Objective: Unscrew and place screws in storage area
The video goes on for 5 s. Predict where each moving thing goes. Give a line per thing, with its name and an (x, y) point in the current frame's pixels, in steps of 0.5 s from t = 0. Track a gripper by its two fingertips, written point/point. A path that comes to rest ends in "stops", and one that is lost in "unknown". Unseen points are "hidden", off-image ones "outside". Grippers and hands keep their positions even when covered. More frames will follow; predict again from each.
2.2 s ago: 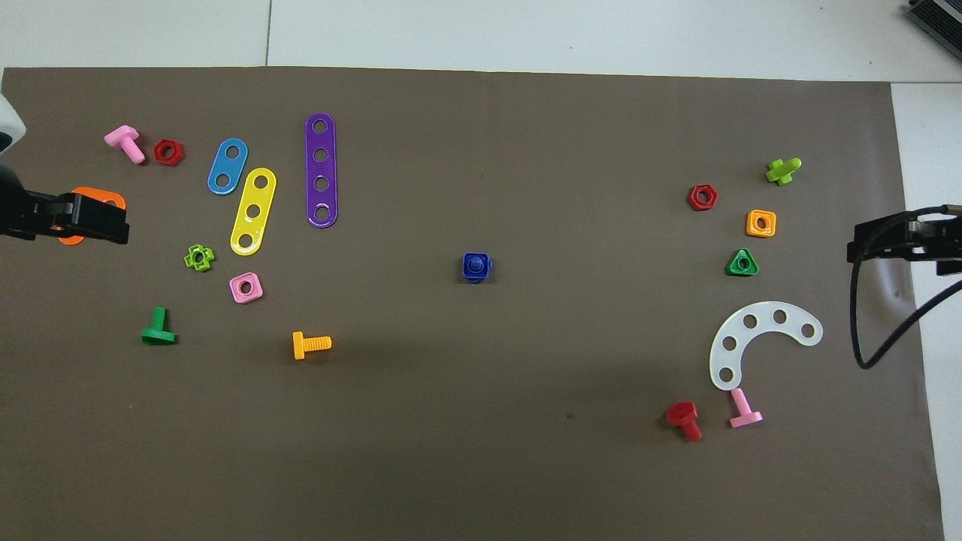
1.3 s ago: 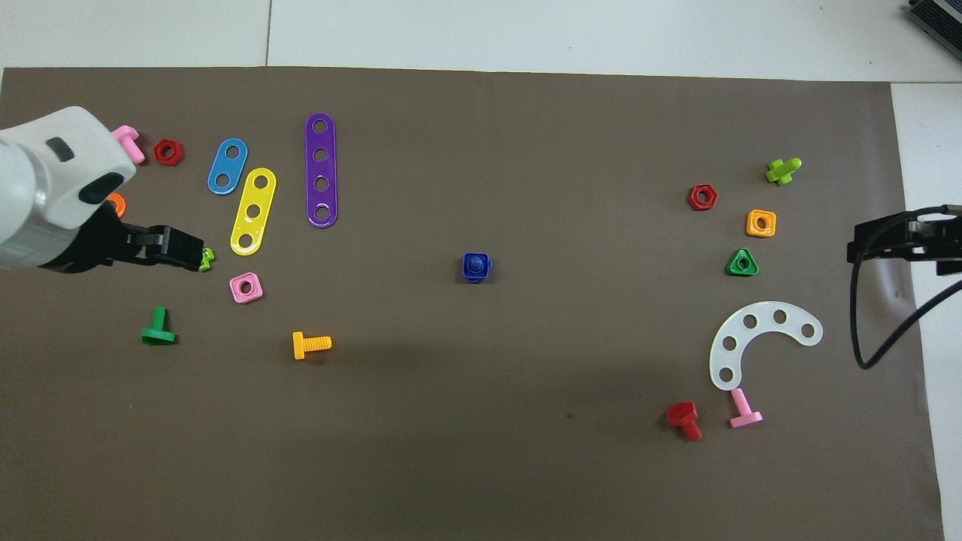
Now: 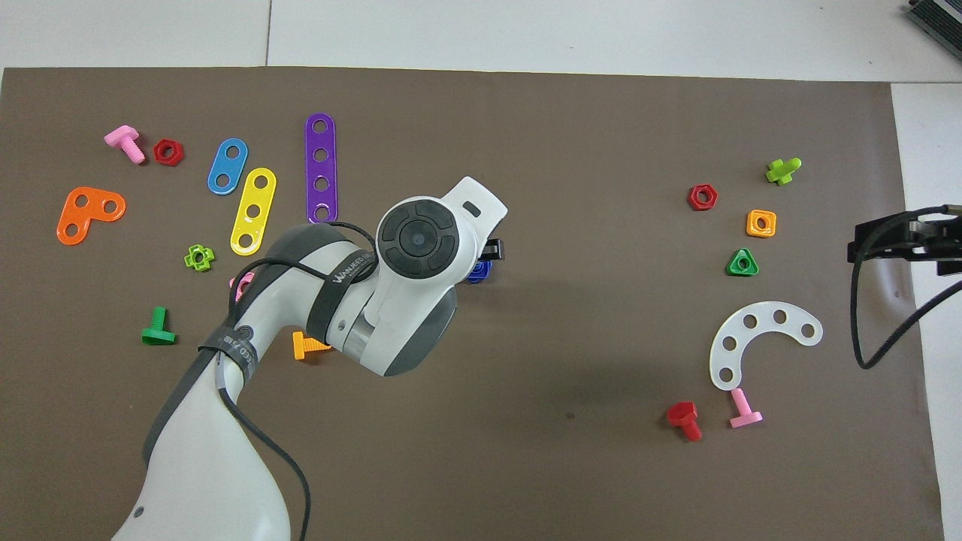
robot's left gripper: (481, 250)/(425, 255) (495, 249)/(442, 253) (495, 255)/(446, 256) (494, 258)/(449, 258) (499, 266)/(455, 265) (496, 268)/(460, 267) (493, 269)/(462, 268) (490, 268)/(463, 268) (490, 266)/(463, 266) (489, 264)/(462, 263) (487, 256)/(459, 256)

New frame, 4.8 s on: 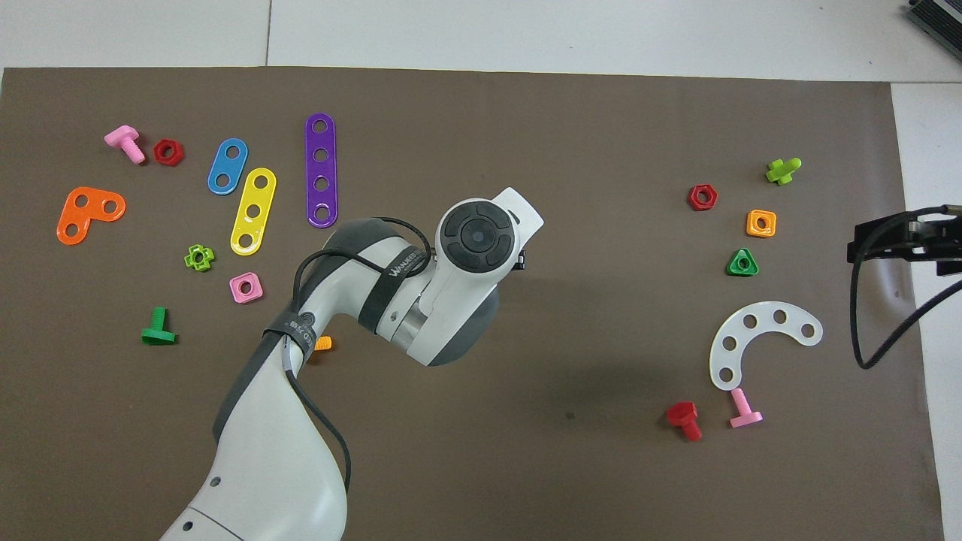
blue square nut: hidden hidden (358, 230) (333, 256) (323, 267) stops
blue triangle-head screw: hidden (475, 266) (475, 266) (475, 266) (475, 266) (475, 266) hidden hidden hidden hidden (609, 210)
robot's left gripper: (489, 260)/(462, 259) (451, 236)/(423, 236) (357, 234)/(330, 230) (337, 273)/(310, 265) (324, 265)/(282, 253) (215, 235)/(154, 225) (98, 251)/(26, 249) (74, 257)/outside (89, 239)/(8, 233) (102, 223)/(13, 218) (116, 230)/(29, 227)
robot's right gripper: (939, 265)/(855, 253) (940, 261)/(855, 249) (916, 248)/(834, 238) (722, 211)/(651, 207) (599, 217)/(537, 213) (513, 236)/(457, 234) (494, 248)/(453, 249) (497, 261)/(463, 262) (491, 263)/(470, 264) (484, 252)/(473, 253) (628, 201)/(616, 200)

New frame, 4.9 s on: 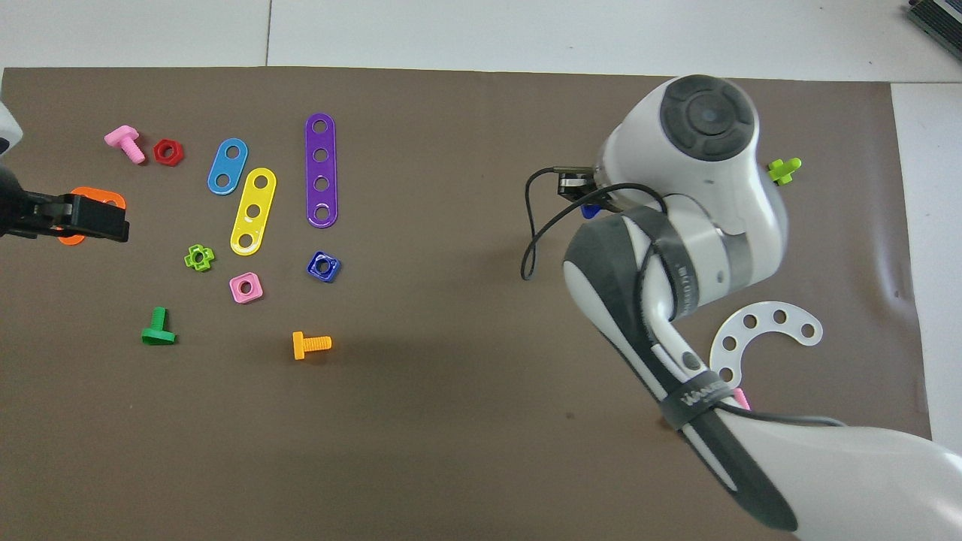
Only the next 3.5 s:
blue triangle-head screw: (592, 204) (690, 237) (687, 257) (685, 266) stops
robot's left gripper: (117, 229)/(30, 226) (118, 244)/(33, 243) (129, 268)/(46, 267) (120, 267)/(37, 267) (119, 254)/(37, 254) (122, 251)/(41, 251) (120, 233)/(38, 233) (115, 232)/(33, 233)
robot's right gripper: (597, 202)/(584, 201) (701, 236)/(690, 236) (698, 262)/(687, 261) (726, 238)/(678, 235) (858, 215)/(786, 208) (926, 243)/(844, 233) stops

